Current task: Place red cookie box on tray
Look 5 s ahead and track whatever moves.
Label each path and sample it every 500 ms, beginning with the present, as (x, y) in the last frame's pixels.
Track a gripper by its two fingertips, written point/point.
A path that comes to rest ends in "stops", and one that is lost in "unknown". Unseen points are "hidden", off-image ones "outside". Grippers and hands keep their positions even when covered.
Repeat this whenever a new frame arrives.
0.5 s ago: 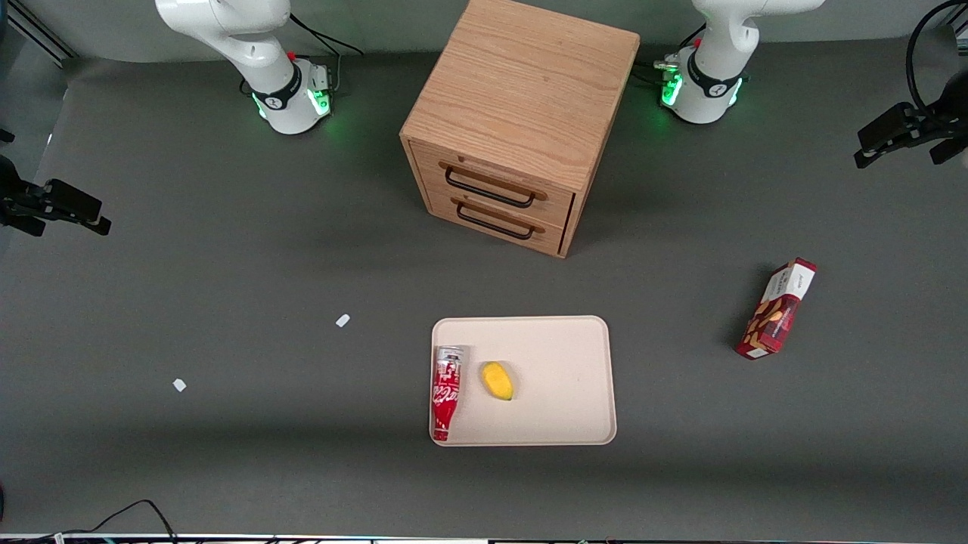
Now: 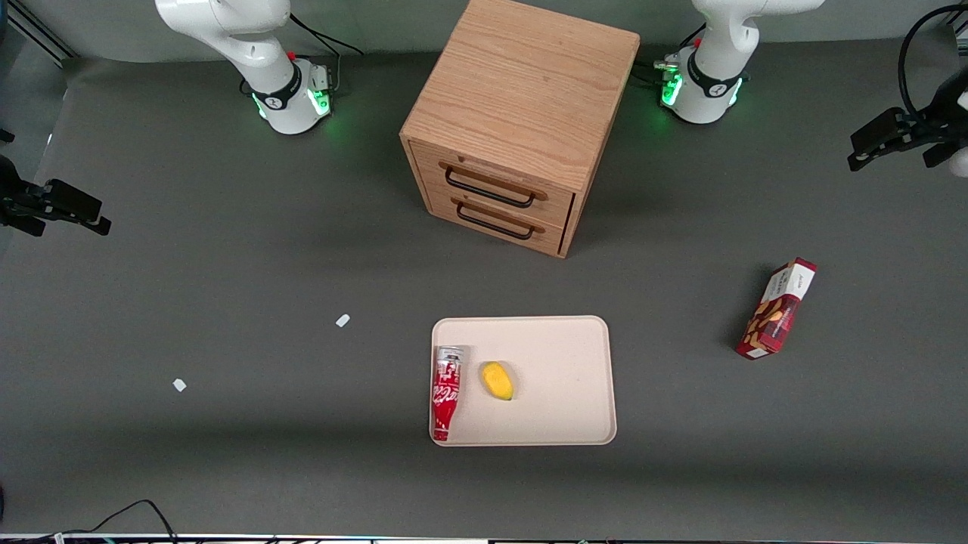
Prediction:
red cookie box: (777, 308) (777, 308) (777, 308) (777, 308) (777, 308) (777, 308) (787, 307) (796, 304) (706, 322) (610, 357) (602, 366)
gripper: (852, 166)/(922, 162) (830, 226)/(894, 234) (796, 276)/(848, 295) (770, 289)/(813, 311) (760, 302)/(797, 321) (770, 310)/(777, 314) (786, 309)/(792, 311) (795, 310)/(802, 312) (681, 329)/(688, 329) (602, 362)/(608, 362) (597, 372)/(603, 371)

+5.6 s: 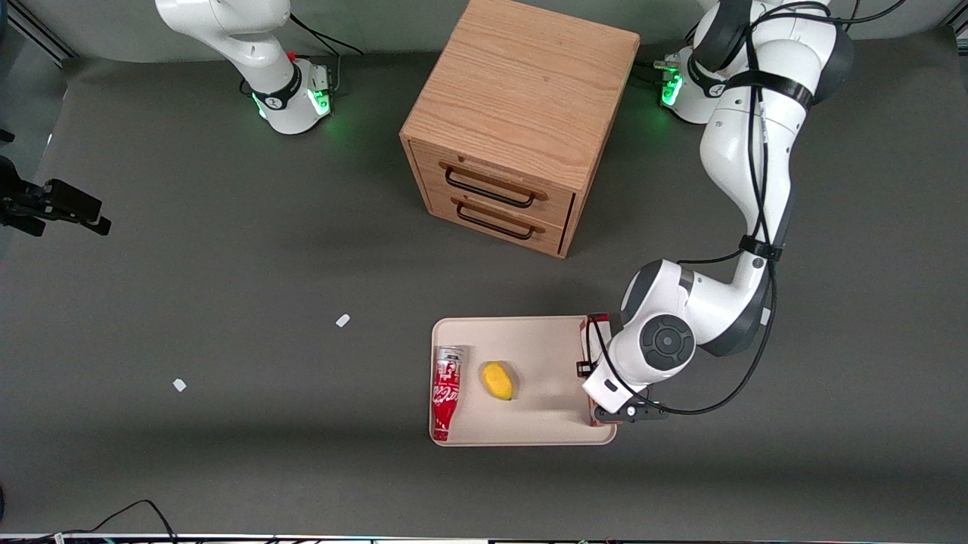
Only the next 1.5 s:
gripper: (594, 374)/(607, 374) (585, 385)/(630, 383) (662, 357)/(715, 349) (794, 274)/(858, 268)

